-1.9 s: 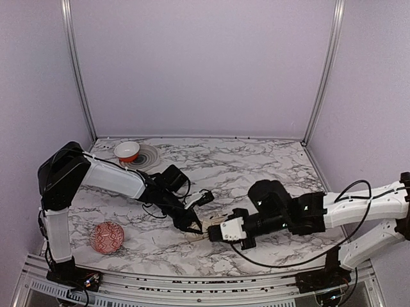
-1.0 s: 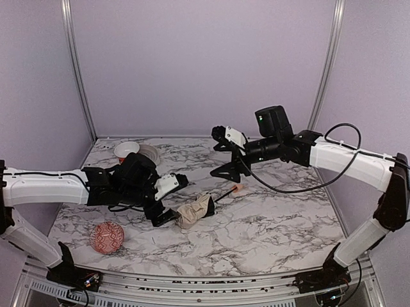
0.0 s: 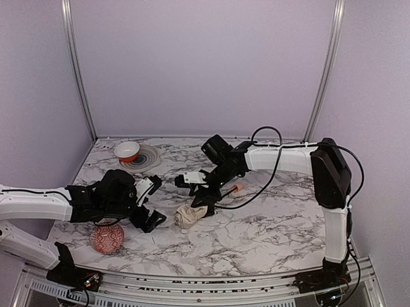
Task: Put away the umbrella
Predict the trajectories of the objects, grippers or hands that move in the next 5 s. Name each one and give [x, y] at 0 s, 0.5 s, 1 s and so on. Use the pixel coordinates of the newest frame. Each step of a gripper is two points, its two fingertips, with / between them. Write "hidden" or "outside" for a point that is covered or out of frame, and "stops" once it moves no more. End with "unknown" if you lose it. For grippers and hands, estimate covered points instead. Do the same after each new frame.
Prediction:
beige folding umbrella: [204, 207] [203, 207] [201, 209] [196, 213] [193, 216] [191, 216] [202, 183] [214, 145] [227, 114] [230, 116] [234, 127]
robot's left gripper: [147, 200]/[165, 218] [149, 204]/[166, 222] [151, 207]/[167, 225] [150, 206]/[166, 224] [142, 207]/[159, 225] [139, 206]/[156, 225] [110, 182]/[134, 192] [112, 187]/[136, 197] [116, 190]/[139, 201] [116, 177]/[141, 187] [96, 156]/[122, 163]
robot's right gripper: [193, 206]/[192, 196] [198, 212]/[196, 201] [190, 220]/[187, 207] [189, 227]/[183, 210] [186, 225]/[180, 208] [182, 222]/[178, 209] [185, 207]/[185, 193] [205, 149]/[212, 139] [223, 110]/[229, 103] [227, 109]/[232, 102] [230, 127]/[237, 120]

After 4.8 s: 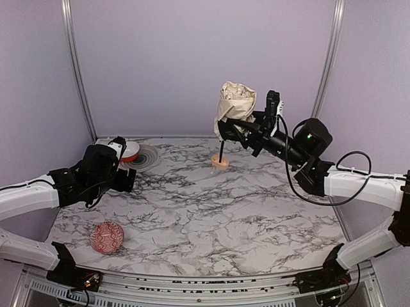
beige folding umbrella: [233, 122] [235, 133] [235, 144] [234, 149] [234, 147] [236, 150] [232, 152] [228, 150] [226, 180] [224, 187] [223, 187]
robot's left gripper: [107, 164]/[133, 172] [88, 158]/[113, 164] [90, 143]/[115, 146] [91, 145]/[116, 148] [92, 145]/[116, 149] [94, 146]/[118, 151] [97, 149]/[120, 155] [98, 150]/[121, 155] stops
robot's right gripper: [229, 119]/[234, 112] [231, 135]/[238, 127] [231, 143]/[238, 136] [230, 147]/[237, 141] [231, 146]/[238, 141] [234, 133]/[241, 127] [228, 194]/[234, 188] [223, 154]/[229, 146] [223, 191]/[228, 184] stops

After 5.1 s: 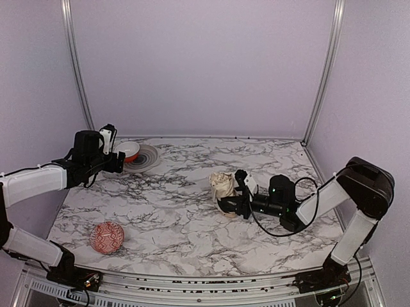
beige folding umbrella: [224, 194] [222, 194] [214, 160] [239, 166] [253, 198] [246, 209] [241, 209] [237, 208] [235, 204] [229, 197] [223, 202]
robot's left gripper: [101, 150]/[123, 156] [101, 151]/[124, 157] [101, 152]/[124, 158] [103, 154]/[125, 160] [106, 154]/[128, 162] [108, 154]/[130, 162] [108, 155]/[131, 163] [109, 155]/[131, 163] stops
robot's right gripper: [222, 198]/[227, 191] [221, 199]/[225, 191] [212, 163]/[217, 158] [240, 160]/[249, 157] [248, 201]/[256, 195] [228, 215]/[248, 198] [222, 192]/[239, 183] [238, 215]/[249, 208] [237, 211]/[245, 208] [226, 204]/[236, 205] [216, 209]/[232, 211]

